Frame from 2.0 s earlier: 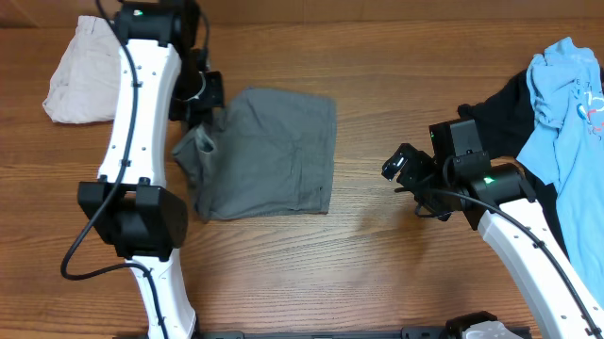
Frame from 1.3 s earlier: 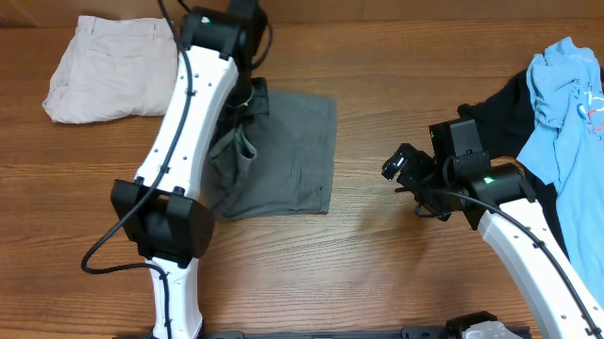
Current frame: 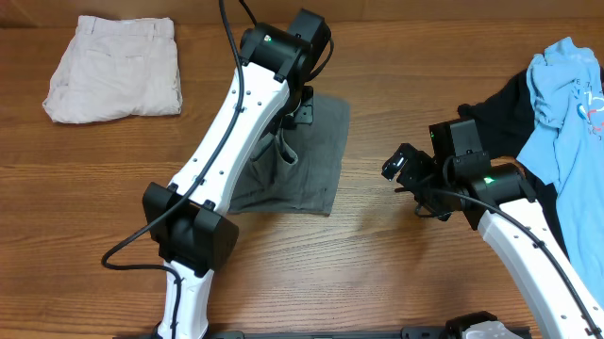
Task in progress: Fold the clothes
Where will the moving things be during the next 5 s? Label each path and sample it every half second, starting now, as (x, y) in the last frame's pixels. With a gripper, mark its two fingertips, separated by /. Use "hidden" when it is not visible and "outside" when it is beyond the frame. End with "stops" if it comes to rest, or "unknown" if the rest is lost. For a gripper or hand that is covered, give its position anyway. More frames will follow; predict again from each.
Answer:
gray shorts: (286, 154) (288, 154) (289, 154) (289, 154) (289, 152) (288, 150) (287, 149) (288, 149) (290, 149) (295, 146) (272, 120)
robot's left gripper: (279, 122)/(281, 122) (289, 135)/(291, 135) (289, 135)/(308, 139) (295, 135)/(317, 140) (287, 112)/(316, 116) (240, 125)/(273, 124) (202, 143)/(238, 132) (219, 162)/(250, 152) (238, 162)/(262, 154) (259, 164)/(259, 164) (233, 111)/(233, 111)

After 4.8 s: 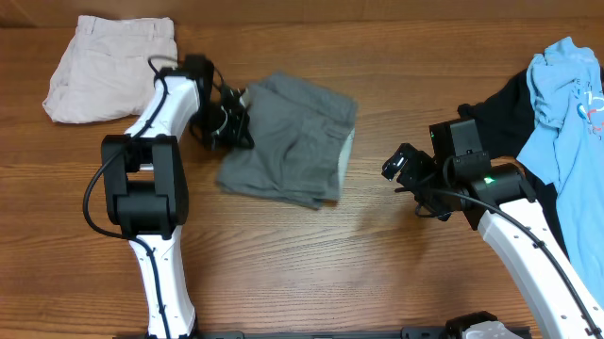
gray shorts: (290, 140) (245, 89) (222, 77) (198, 64) (179, 58) (162, 57) (145, 57) (139, 60) (126, 66) (120, 67) (120, 68)
robot's left gripper: (248, 141)/(248, 141) (212, 87)/(213, 87) (177, 61)/(177, 61) (165, 51)/(165, 51) (155, 26)/(155, 26) (136, 31)/(136, 31) (99, 39)/(102, 39) (96, 52)/(98, 51) (38, 78)/(72, 64) (48, 80)/(80, 67) (127, 45)/(127, 45)

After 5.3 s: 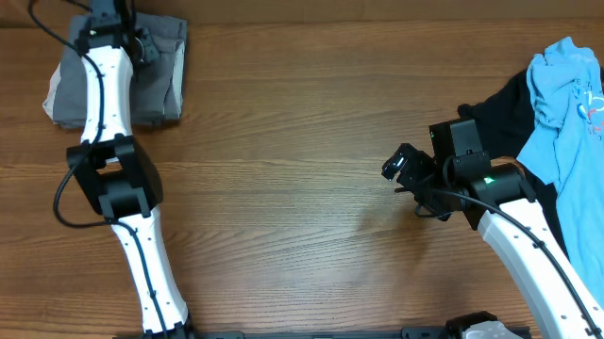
robot's left gripper: (141, 57)/(141, 57) (147, 59)/(147, 59) (114, 26)/(114, 26) (81, 76)/(82, 76) (82, 69)/(90, 66) (67, 23)/outside (100, 81)/(145, 55) (142, 188)/(207, 206) (162, 310)/outside (165, 306)/outside (175, 242)/(234, 268)

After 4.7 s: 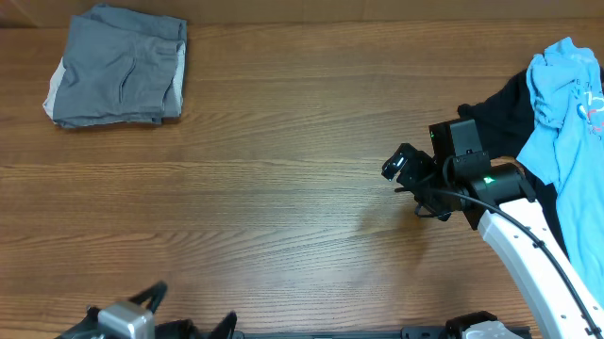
robot's left gripper: (166, 280)/(231, 307) (181, 214)/(235, 239) (163, 196)/(216, 205) (157, 196)/(209, 197) (145, 203)/(196, 197) stops
robot's right gripper: (385, 168)/(422, 195) (385, 168)/(422, 195) (385, 168)/(422, 195) (385, 168)/(422, 195) (385, 168)/(422, 195) (385, 168)/(422, 195) (385, 168)/(422, 195) (427, 163)/(459, 188) (497, 227)/(525, 259) (462, 195)/(491, 212) (436, 192)/(472, 195)

